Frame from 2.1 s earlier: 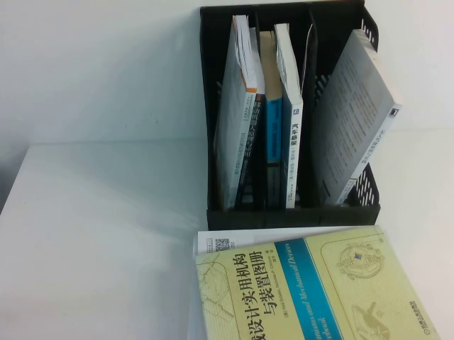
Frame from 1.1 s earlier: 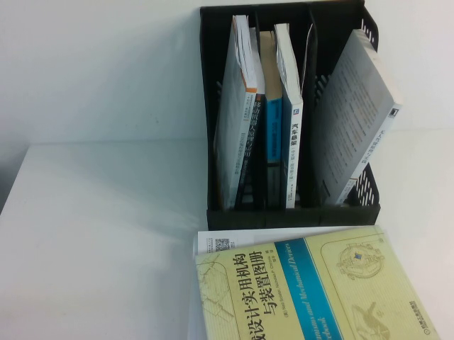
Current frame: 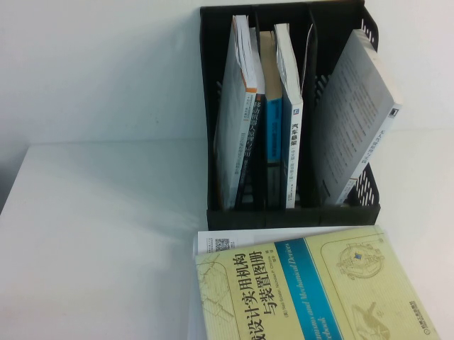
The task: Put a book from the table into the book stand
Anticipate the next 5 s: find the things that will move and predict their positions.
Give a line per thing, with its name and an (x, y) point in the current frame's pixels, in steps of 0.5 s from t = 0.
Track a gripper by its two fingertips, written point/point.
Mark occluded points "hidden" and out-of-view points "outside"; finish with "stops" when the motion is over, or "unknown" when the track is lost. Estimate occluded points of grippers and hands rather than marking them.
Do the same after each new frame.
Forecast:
yellow hardcover book with blue spine: (309, 309) (309, 309) (309, 309) (309, 309) (309, 309) (309, 309) (309, 309) (309, 309) (309, 309) (293, 308) (272, 307)
left gripper: outside outside outside outside outside outside outside outside (118, 254)/(120, 263) (133, 267)/(126, 283) (152, 284)/(133, 308)

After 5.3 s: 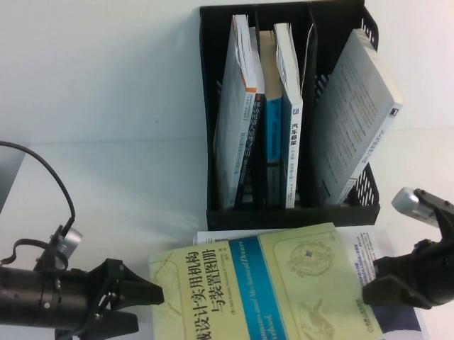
yellow hardcover book with blue spine: (259, 307) (243, 288) (228, 219) (233, 127) (302, 85) (320, 67) (329, 78) (338, 94) (326, 86) (325, 86) (346, 85)
left gripper: (163, 295)/(138, 324) (166, 267)/(154, 281) (176, 163)/(166, 174) (187, 40)/(174, 54) outside outside (346, 30)/(326, 27) (361, 36)/(341, 31) (340, 21)/(321, 18) (339, 16)/(319, 14) (363, 15)/(326, 11)
right gripper: (363, 295)/(374, 266) (347, 308)/(358, 286) (358, 283)/(365, 275) (383, 242)/(383, 251) (384, 244)/(384, 252) (386, 251)/(387, 260) (390, 269)/(392, 280) (394, 282)/(396, 293) (395, 284)/(397, 295) stops

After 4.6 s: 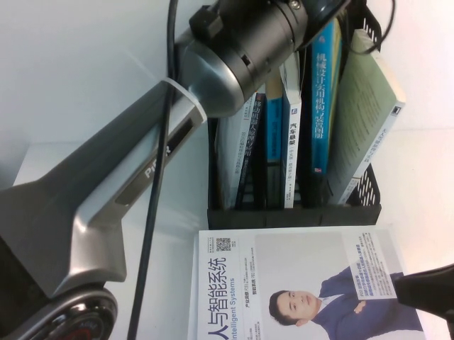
yellow hardcover book with blue spine: (326, 86) (350, 85) (337, 103) (334, 103) stops
left gripper: (340, 17)/(321, 14) (369, 14)/(328, 10) outside outside outside outside outside outside outside outside outside

